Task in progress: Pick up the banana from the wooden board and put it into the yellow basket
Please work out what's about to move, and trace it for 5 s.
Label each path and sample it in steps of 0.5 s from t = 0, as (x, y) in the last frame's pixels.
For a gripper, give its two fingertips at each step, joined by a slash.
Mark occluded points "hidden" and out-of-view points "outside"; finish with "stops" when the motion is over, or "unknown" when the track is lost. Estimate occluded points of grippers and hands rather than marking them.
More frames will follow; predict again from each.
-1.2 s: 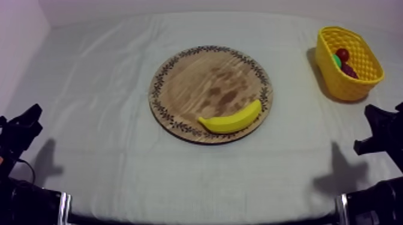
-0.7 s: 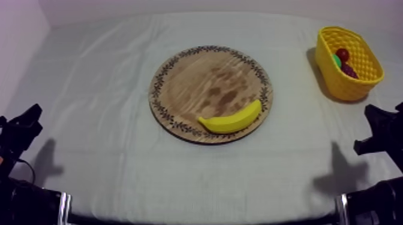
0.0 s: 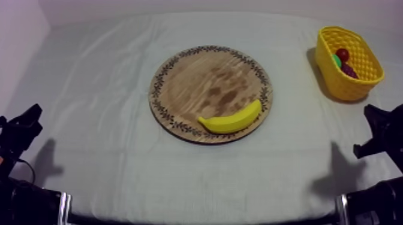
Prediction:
yellow banana: (232, 121) (232, 121) (232, 121) (232, 121) (232, 121) (232, 121) (232, 121) (232, 121) (232, 118) (232, 112) (232, 106)
robot's right gripper: (371, 116)/(372, 116) (370, 112)/(370, 112) (379, 63)/(379, 63) (328, 13)/(328, 12) (281, 76)/(281, 74) (280, 83)/(276, 41) (276, 102)/(269, 60) (255, 115)/(250, 79) (253, 122)/(250, 92) (255, 130)/(251, 105) (250, 124)/(248, 111)

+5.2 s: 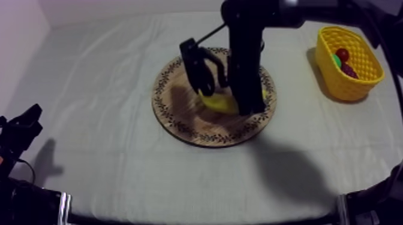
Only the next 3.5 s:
yellow banana: (232, 103) (253, 47) (320, 8) (358, 16) (354, 49) (347, 58) stops
robot's right gripper: (250, 110)/(248, 97) (270, 62)/(270, 49) (321, 17)/(327, 7) (358, 25)/(367, 21) (361, 37)/(378, 31) (367, 12)/(389, 7) (388, 4)/(393, 3) (386, 66)/(387, 66)

